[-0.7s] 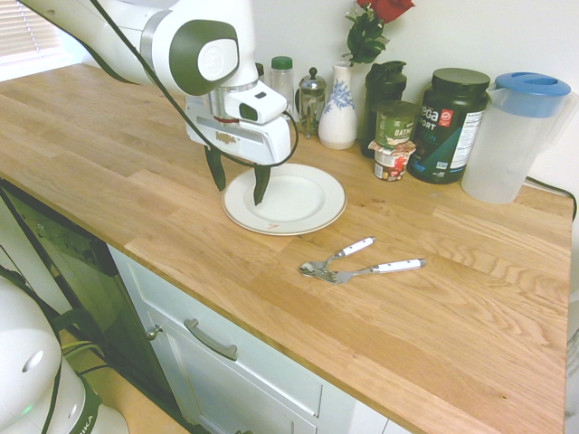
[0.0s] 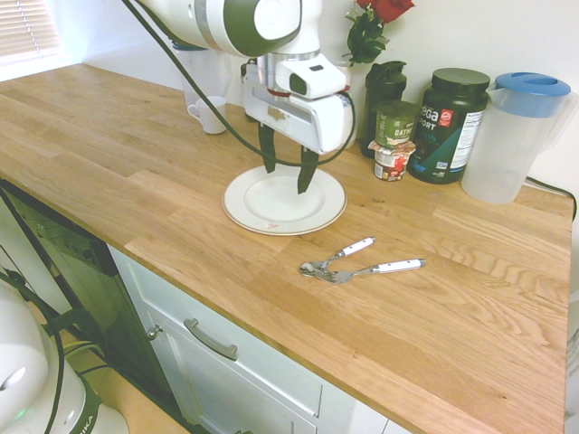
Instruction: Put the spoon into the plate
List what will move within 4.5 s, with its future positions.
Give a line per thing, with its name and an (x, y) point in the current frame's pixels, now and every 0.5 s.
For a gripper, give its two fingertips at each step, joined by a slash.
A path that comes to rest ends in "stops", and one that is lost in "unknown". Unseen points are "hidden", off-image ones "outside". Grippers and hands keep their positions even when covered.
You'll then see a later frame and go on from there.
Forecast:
white-handled metal spoon: (337, 256) (337, 256) (337, 256) (337, 256) (337, 256) (336, 255) (336, 249) (332, 221) (306, 191) (285, 187)
gripper: (300, 188)/(271, 169) (342, 230)/(312, 205) (360, 254)/(330, 229) (368, 259)/(339, 234) (362, 254)/(347, 241) (358, 249)/(350, 243) (354, 246)/(353, 245) (360, 211)/(358, 210) (321, 173)/(320, 172) (293, 183)/(291, 183)

